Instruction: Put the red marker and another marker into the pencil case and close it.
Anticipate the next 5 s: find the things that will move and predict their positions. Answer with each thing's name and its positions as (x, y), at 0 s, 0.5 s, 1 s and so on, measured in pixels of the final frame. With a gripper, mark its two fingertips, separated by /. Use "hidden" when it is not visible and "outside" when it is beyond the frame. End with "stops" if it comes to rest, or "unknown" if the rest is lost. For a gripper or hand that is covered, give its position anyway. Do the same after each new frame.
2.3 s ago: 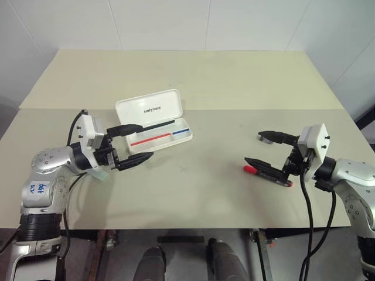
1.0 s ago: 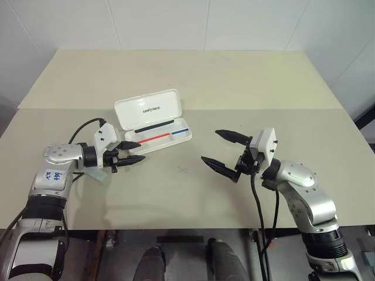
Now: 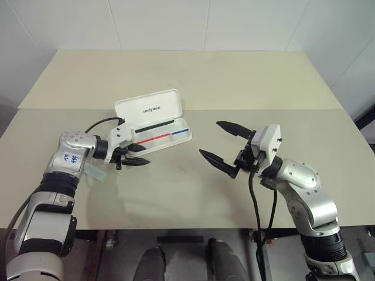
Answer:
white pencil case: (154, 122) (158, 123) (175, 136) (190, 149) (190, 152) (190, 154) stops
red-capped black marker: (268, 176) (268, 176) (268, 176) (268, 176) (268, 176) (268, 176) (268, 176) (266, 175) (264, 173) (258, 170) (225, 164)
left gripper: (146, 149)/(150, 162) (147, 150)/(150, 157) (159, 162)/(161, 168) (170, 174)/(171, 180) (172, 177)/(170, 190) (171, 174)/(168, 197) (158, 158)/(156, 184) (151, 143)/(148, 171) (153, 137)/(148, 168) (152, 135)/(149, 167) (144, 137)/(143, 167)
right gripper: (216, 122)/(199, 149) (215, 118)/(199, 146) (217, 117)/(202, 147) (224, 129)/(210, 159) (228, 136)/(216, 165) (227, 139)/(216, 168) (246, 150)/(235, 176) (269, 161)/(259, 182) (274, 167)/(268, 180) (262, 168)/(259, 174) (230, 162)/(228, 170)

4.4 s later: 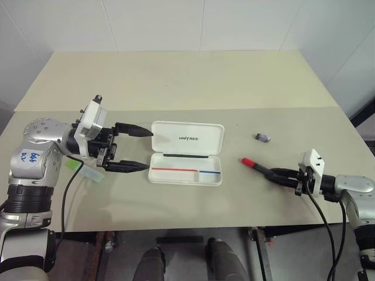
red-capped black marker: (264, 171) (231, 165) (200, 159) (192, 163) (185, 166) (186, 166) (188, 166) stops
translucent green-capped marker: (84, 171) (84, 171) (84, 171) (84, 171) (84, 171) hidden hidden (88, 169) (89, 167) (95, 161) (96, 142)
left gripper: (154, 135)/(150, 167) (145, 137)/(144, 167) (138, 140)/(140, 169) (141, 141)/(144, 169) (144, 141)/(147, 170) (138, 140)/(148, 166) (111, 152)/(131, 163) (70, 171)/(101, 162) (81, 172)/(106, 164) (94, 170)/(106, 166) (96, 152)/(105, 148)
right gripper: (268, 170)/(265, 175) (237, 163)/(234, 171) (206, 156)/(204, 166) (196, 151)/(197, 167) (186, 146)/(189, 169) (204, 133)/(204, 165) (218, 128)/(215, 159) (226, 125)/(223, 153) (227, 126)/(224, 155) (228, 123)/(225, 153) (230, 121)/(225, 151)

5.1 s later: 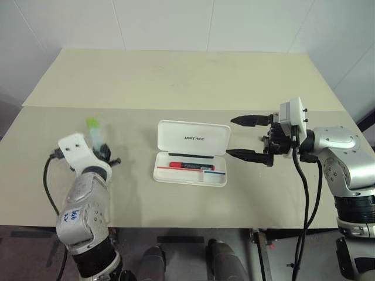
translucent green-capped marker: (96, 137) (123, 91) (146, 122) (169, 154) (177, 174) (178, 175) (181, 175) (181, 172) (182, 170) (180, 170) (177, 170)
left gripper: (96, 148)/(105, 144) (114, 108)/(129, 108) (136, 130)/(145, 136) (158, 152)/(161, 163) (166, 168)/(166, 181) (167, 168)/(168, 181) (171, 168)/(169, 182) (177, 161)/(172, 181) (181, 145)/(175, 171) (182, 132)/(175, 161) (180, 124)/(173, 155)
right gripper: (230, 121)/(226, 151) (241, 119)/(233, 148) (253, 124)/(242, 152) (266, 128)/(252, 155) (270, 128)/(254, 154) (270, 126)/(253, 152) (270, 125)/(253, 152) (267, 126)/(250, 152) (270, 126)/(252, 149) (270, 125)/(255, 145) (269, 126)/(255, 142)

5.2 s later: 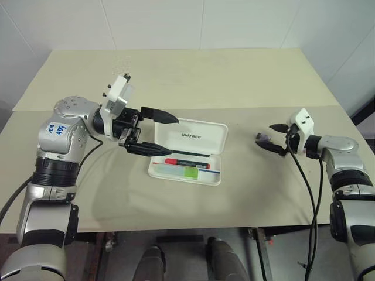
small gray-purple eraser: (263, 138) (257, 135) (250, 137) (236, 148) (212, 162) (209, 169) (207, 175) (207, 176) (207, 176) (210, 177) (212, 177)
left gripper: (179, 121)/(172, 152) (178, 119)/(172, 152) (177, 119)/(171, 152) (169, 145)/(163, 174) (168, 150)/(163, 179) (168, 151)/(163, 180) (168, 151)/(163, 181) (165, 154)/(161, 176) (159, 153)/(158, 163) (153, 128)/(153, 134) (152, 108)/(154, 110)
right gripper: (269, 126)/(255, 142) (260, 133)/(249, 143) (253, 136)/(247, 140) (239, 146)/(234, 152) (213, 159)/(210, 166) (211, 161)/(209, 175) (209, 163)/(208, 184) (220, 152)/(216, 179) (236, 140)/(229, 168) (240, 137)/(231, 165) (243, 133)/(233, 161)

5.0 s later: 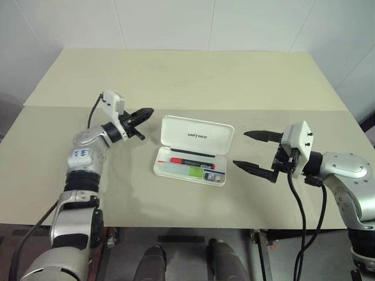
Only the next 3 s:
white pencil case: (193, 151) (197, 153) (194, 165) (192, 168) stops
left gripper: (152, 108)/(154, 110) (166, 116)/(168, 120) (173, 139)/(173, 142) (177, 166)/(178, 168) (183, 169)/(184, 172) (189, 155)/(189, 157) (152, 140)/(155, 149)
right gripper: (243, 133)/(233, 161) (244, 132)/(232, 160) (243, 132)/(231, 160) (241, 141)/(231, 168) (243, 154)/(235, 183) (241, 153)/(233, 181) (248, 143)/(238, 170)

